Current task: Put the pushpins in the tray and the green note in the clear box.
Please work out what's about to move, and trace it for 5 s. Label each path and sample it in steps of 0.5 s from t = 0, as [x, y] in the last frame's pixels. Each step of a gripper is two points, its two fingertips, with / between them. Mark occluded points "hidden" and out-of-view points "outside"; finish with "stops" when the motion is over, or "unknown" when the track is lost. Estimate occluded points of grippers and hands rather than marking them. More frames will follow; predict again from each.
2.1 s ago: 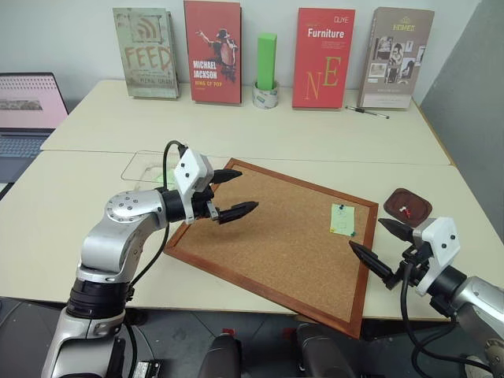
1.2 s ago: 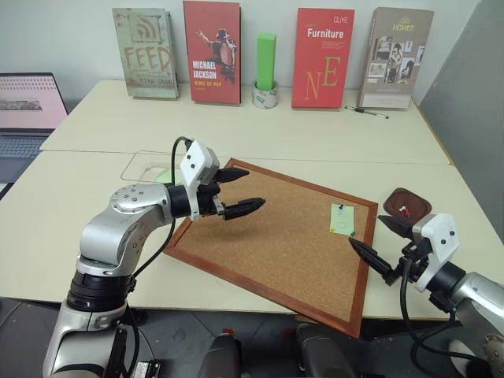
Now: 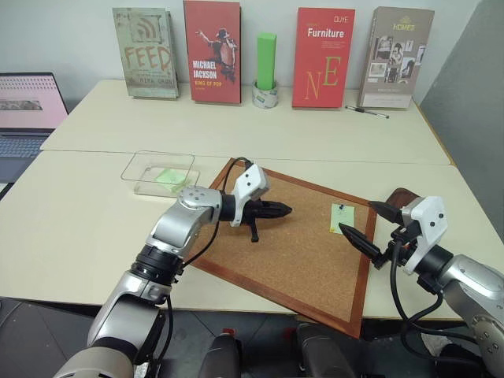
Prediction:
left gripper: [291, 208]/[292, 210] [295, 222]/[296, 224] [296, 229]/[297, 231] stops
right gripper: [368, 202]/[339, 223] [361, 196]/[335, 213] [355, 194]/[333, 207] [349, 200]/[334, 207] [341, 201]/[339, 203] [357, 190]/[355, 192] [411, 198]/[408, 200] [417, 211]/[413, 214] [421, 205]/[409, 211] [428, 194]/[408, 198] [376, 219]/[359, 229]

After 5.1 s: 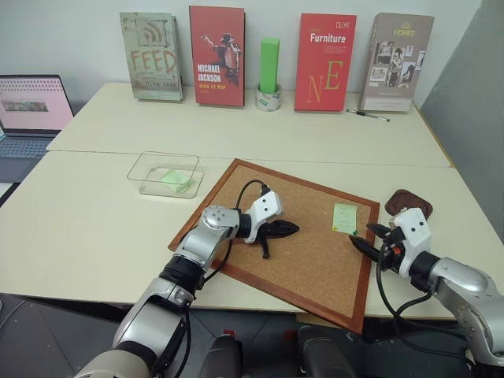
green pushpin: [354, 234] [354, 234] hidden hidden hidden hidden hidden hidden [416, 213] stops
right gripper: [366, 224]/[349, 235] [360, 227]/[349, 235] [355, 226]/[353, 228] [360, 213]/[358, 216] [386, 202]/[384, 205] [414, 202]/[412, 204] [414, 206]/[408, 209] [419, 188]/[401, 192] [388, 188]/[370, 194] [344, 216]/[332, 225] [337, 222]/[332, 227]

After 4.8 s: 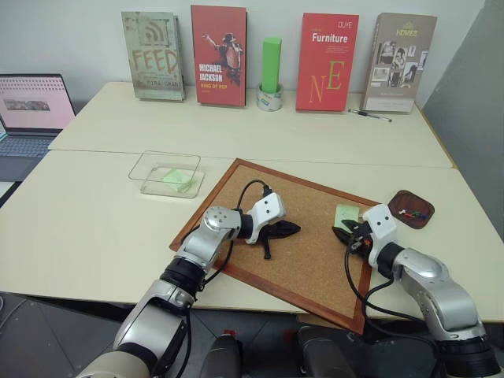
green paper note: [346, 219] [349, 215] [349, 192] [343, 183] [332, 180] [320, 176] [312, 176] [317, 188] [318, 187] [315, 187] [308, 188]
left gripper: [300, 228]/[301, 230] [300, 227]/[301, 230] [302, 218]/[303, 222] [305, 178]/[310, 190] [307, 160]/[314, 185] [317, 150]/[317, 191] [322, 172]/[321, 206] [318, 188]/[320, 198] [317, 195]/[318, 197] [312, 194]/[313, 196] [306, 193]/[307, 196]
right gripper: [341, 220]/[332, 228] [334, 218]/[332, 220] [334, 193]/[331, 196] [327, 185]/[326, 189] [319, 188]/[316, 191] [310, 184]/[308, 187] [307, 177]/[306, 180] [308, 173]/[307, 176] [313, 165]/[312, 168] [354, 171]/[353, 174] [406, 201]/[403, 204]

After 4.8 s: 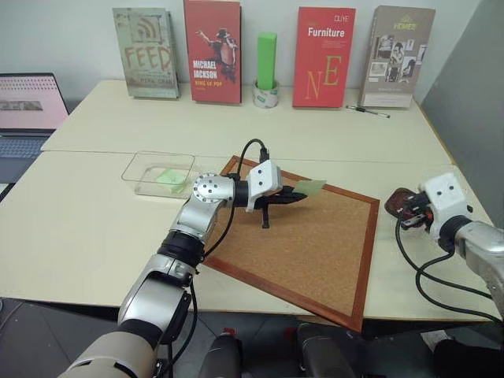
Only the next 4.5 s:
green paper note: [309, 188] [308, 187] [308, 187] [237, 153] [183, 144] [166, 151] [171, 160] [174, 171] [175, 177] [175, 178]
left gripper: [306, 194]/[307, 196] [306, 193]/[306, 195] [306, 192]/[306, 195] [235, 161]/[237, 164] [181, 152]/[182, 155] [160, 154]/[166, 161] [156, 153]/[171, 170] [154, 151]/[174, 175] [159, 143]/[179, 168] [172, 150]/[192, 175]
right gripper: [405, 198]/[402, 200] [407, 206]/[405, 209] [417, 197]/[402, 202] [344, 170]/[330, 189] [298, 166]/[286, 190] [287, 173]/[277, 196] [288, 173]/[278, 196] [290, 164]/[278, 187] [297, 153]/[284, 175] [316, 156]/[299, 174]

